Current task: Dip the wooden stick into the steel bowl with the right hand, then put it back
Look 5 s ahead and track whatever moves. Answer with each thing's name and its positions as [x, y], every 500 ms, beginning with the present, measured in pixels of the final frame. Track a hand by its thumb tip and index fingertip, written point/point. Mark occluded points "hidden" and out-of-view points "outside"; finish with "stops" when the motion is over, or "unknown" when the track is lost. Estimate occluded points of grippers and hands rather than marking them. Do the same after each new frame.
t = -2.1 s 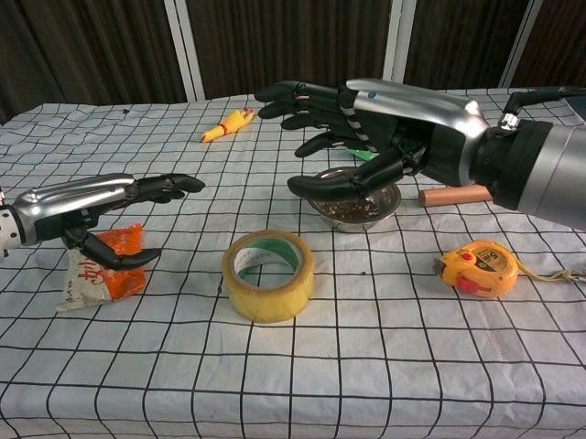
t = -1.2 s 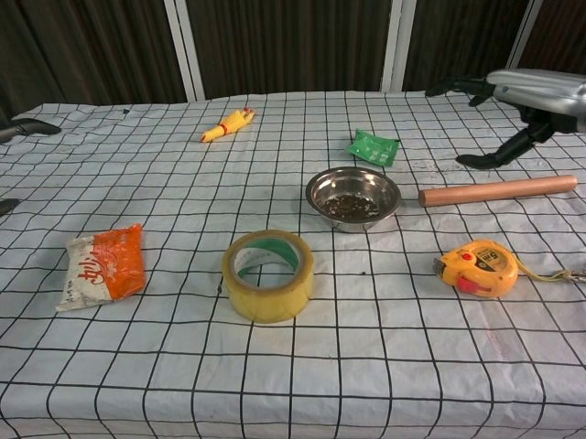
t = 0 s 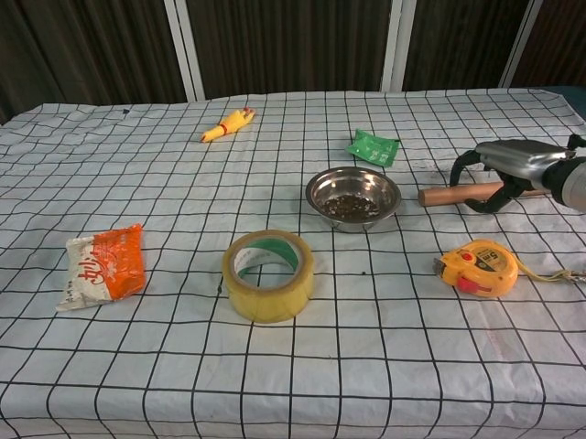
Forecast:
wooden stick: [498, 191] [500, 187] [490, 145] [507, 113] [523, 124] [520, 132] [530, 148] [535, 148] [534, 149] [529, 152] [542, 149]
right robot hand: [465, 201]/[452, 185] [458, 197]/[451, 181] [457, 132]/[456, 108] [507, 75]/[508, 67] [538, 80]/[514, 93] [532, 74]/[497, 93] [536, 66]/[494, 92] [529, 76]/[492, 97] [518, 77]/[489, 100] [505, 87]/[483, 110] [520, 92]/[516, 111]

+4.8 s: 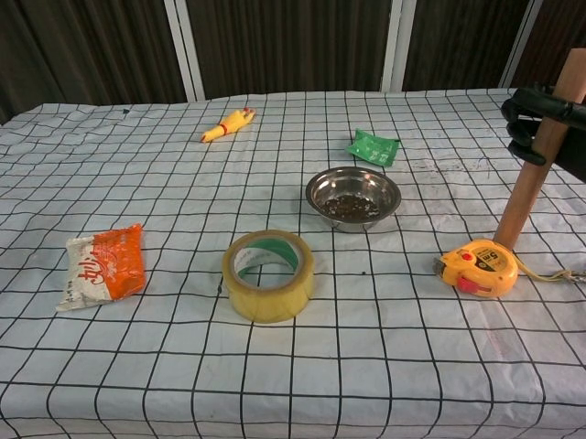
wooden stick: [542, 151] [542, 146] [483, 102] [394, 117] [357, 125] [352, 129] [350, 130] [389, 80] [480, 86] [517, 136] [511, 167]
right robot hand: [516, 94]/[505, 115] [526, 89]/[531, 104] [467, 60]/[461, 70] [373, 83]/[368, 88] [335, 94]/[330, 98] [330, 97]/[326, 101] [329, 98]/[324, 102] [364, 61]/[359, 56] [445, 93]/[441, 82] [479, 153]/[472, 146] [466, 178]/[457, 155]

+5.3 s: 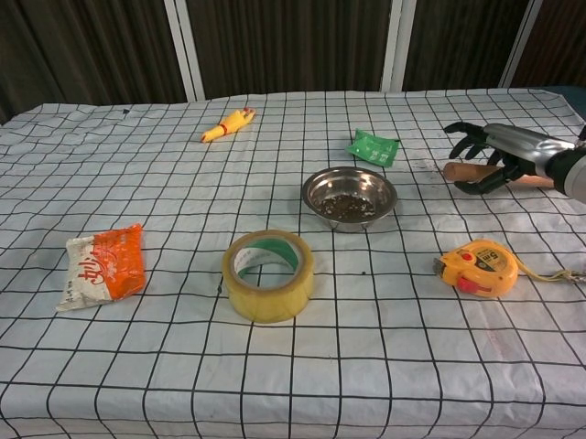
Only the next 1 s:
wooden stick: [515, 177] [509, 192] [513, 193]
right robot hand: [456, 184]/[445, 130] [456, 186]/[443, 131] [512, 175]/[478, 93]

